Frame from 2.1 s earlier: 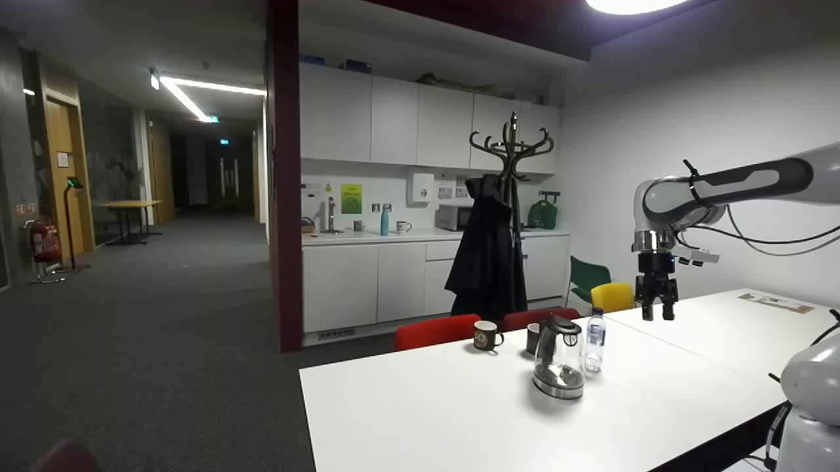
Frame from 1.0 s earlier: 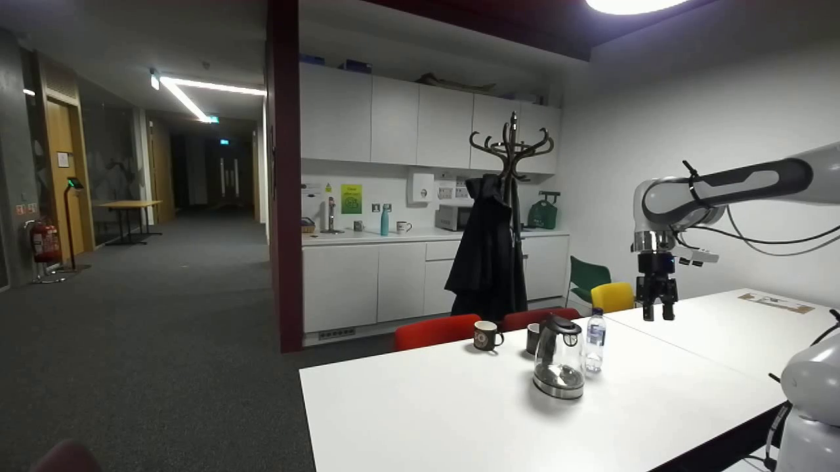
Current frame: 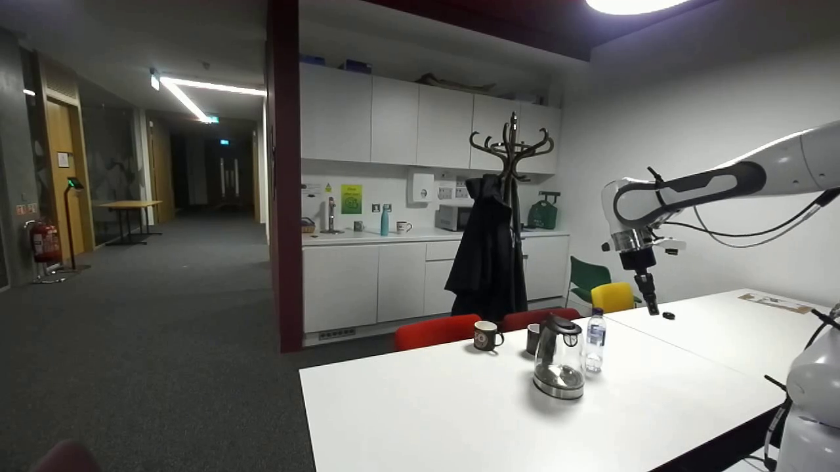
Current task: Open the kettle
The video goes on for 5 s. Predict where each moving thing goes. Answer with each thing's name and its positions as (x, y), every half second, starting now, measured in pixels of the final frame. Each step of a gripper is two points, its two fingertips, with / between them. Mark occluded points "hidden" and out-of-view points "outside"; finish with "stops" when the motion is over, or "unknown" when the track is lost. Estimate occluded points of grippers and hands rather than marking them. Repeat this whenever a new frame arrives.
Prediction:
gripper: (651, 308)/(652, 314) (643, 307)/(647, 312) (622, 303)/(631, 308) (619, 305)/(639, 309) (617, 305)/(639, 309) (607, 298)/(633, 304) (586, 286)/(610, 298) (572, 282)/(588, 298) (572, 285)/(585, 302) stops

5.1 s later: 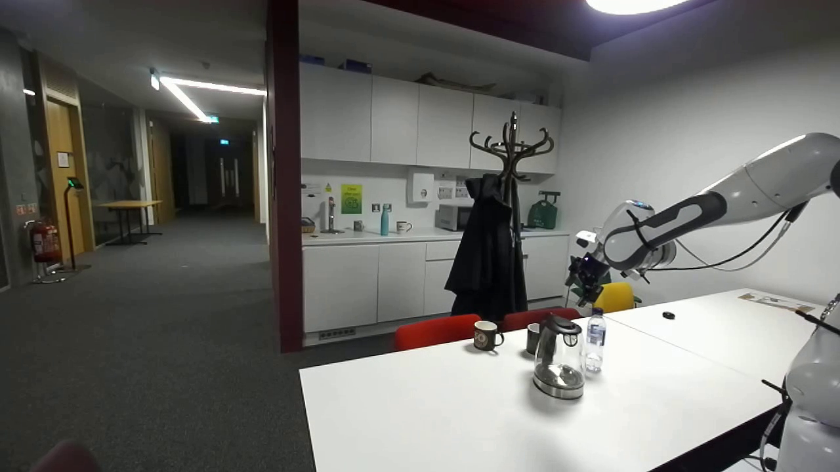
gripper: (568, 285)/(578, 304) (568, 287)/(572, 306) (570, 290)/(573, 309) (571, 292)/(574, 311) (574, 298)/(577, 317) (571, 301)/(575, 321) (566, 304)/(571, 324) (562, 305)/(568, 326) stops

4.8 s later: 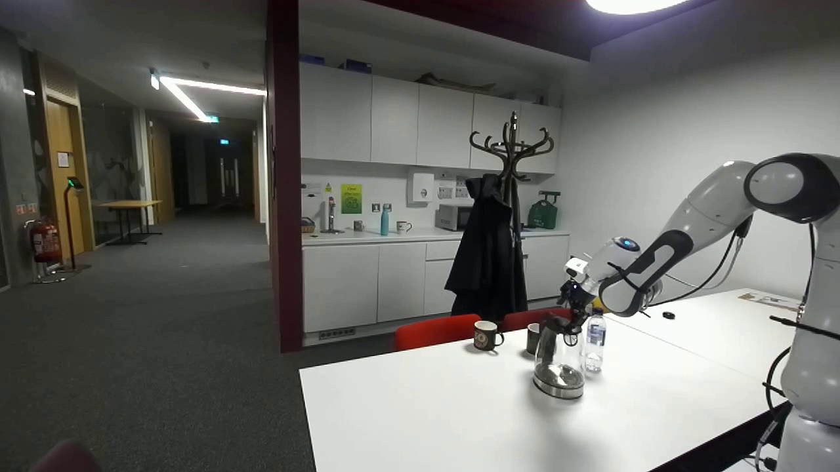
gripper: (559, 304)/(565, 325) (558, 302)/(565, 324) (558, 303)/(564, 322) (559, 311)/(562, 317) (557, 305)/(557, 306) (552, 299)/(554, 306) (547, 287)/(552, 306) (544, 275)/(548, 298) (543, 271)/(544, 293) (539, 278)/(540, 298) (546, 289)/(550, 306)

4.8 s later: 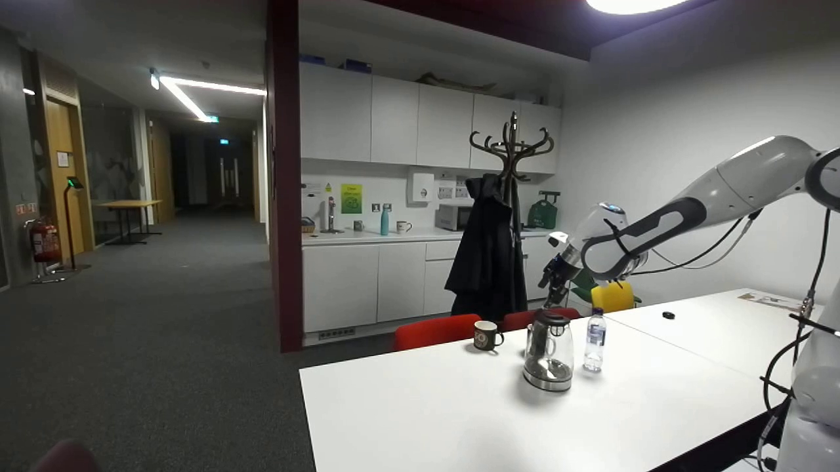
gripper: (541, 285)/(544, 303) (554, 288)/(558, 305) (569, 294)/(576, 312) (579, 297)/(591, 317) (574, 298)/(587, 320) (563, 297)/(572, 320) (561, 298)/(568, 321) (558, 300)/(563, 324) (552, 282)/(556, 305) (552, 283)/(555, 306) (552, 293)/(556, 317)

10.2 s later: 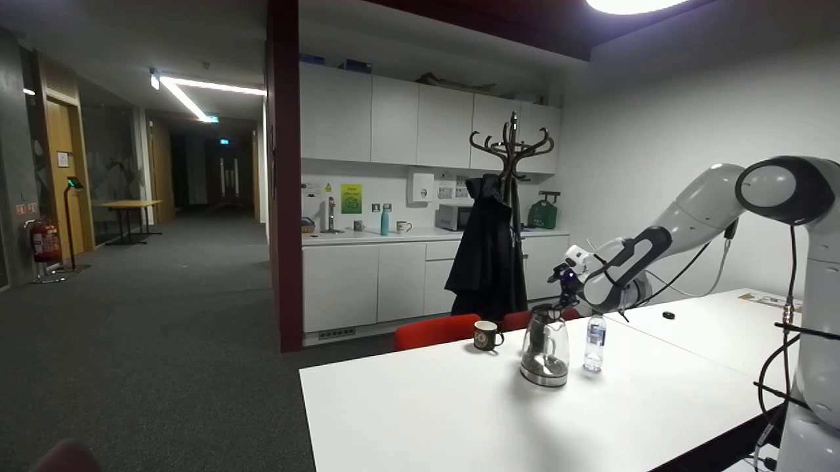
gripper: (550, 282)/(554, 305) (549, 274)/(552, 296) (549, 266)/(550, 287) (549, 263)/(549, 285) (547, 273)/(548, 293) (544, 287)/(546, 306) (549, 298)/(553, 316) (549, 303)/(553, 319) (556, 299)/(550, 311) (568, 301)/(556, 308) (587, 308)/(575, 313)

